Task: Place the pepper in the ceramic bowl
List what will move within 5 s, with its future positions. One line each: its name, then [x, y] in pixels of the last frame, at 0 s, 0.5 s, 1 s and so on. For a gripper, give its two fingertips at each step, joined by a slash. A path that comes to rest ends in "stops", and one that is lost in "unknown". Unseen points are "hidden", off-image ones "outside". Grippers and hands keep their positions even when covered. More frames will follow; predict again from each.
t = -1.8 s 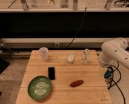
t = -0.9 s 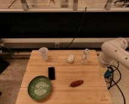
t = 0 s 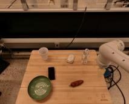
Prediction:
robot's right gripper: [98, 78]/[94, 63] [94, 81]/[90, 66] [91, 85]/[86, 70] [89, 87]/[83, 73] [89, 88]/[82, 74] [88, 89]/[81, 76] [87, 90]/[79, 77] [86, 90]/[78, 78] [84, 91]/[76, 78] [83, 91]/[75, 79] [83, 92]/[75, 80]

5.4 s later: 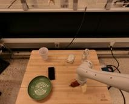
red pepper: [77, 83] [77, 83] [77, 83] [77, 83] [77, 83] [77, 83] [77, 84] [76, 85] [76, 86] [74, 84] [71, 84]
robot's right gripper: [83, 92]/[75, 80] [83, 93]/[75, 81] [83, 93]/[75, 81] [83, 94]/[75, 81] [83, 94]/[75, 82] [82, 92]/[76, 82] [82, 92]/[76, 83] [80, 89]/[78, 86] [76, 86]/[76, 85] [77, 85]/[76, 84] [72, 84]/[71, 83]

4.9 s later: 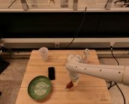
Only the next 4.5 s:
red pepper: [71, 84] [68, 84] [64, 84] [60, 84] [57, 84] [55, 84] [53, 84] [51, 83] [50, 83] [49, 83]
robot's right gripper: [73, 84]/[72, 83] [70, 84]/[69, 83] [67, 84]/[66, 83] [62, 84]/[61, 83] [58, 83]/[57, 83] [56, 83]/[55, 82] [54, 83]/[53, 82] [52, 83]/[51, 82] [51, 82]/[50, 81] [54, 84]/[46, 80]

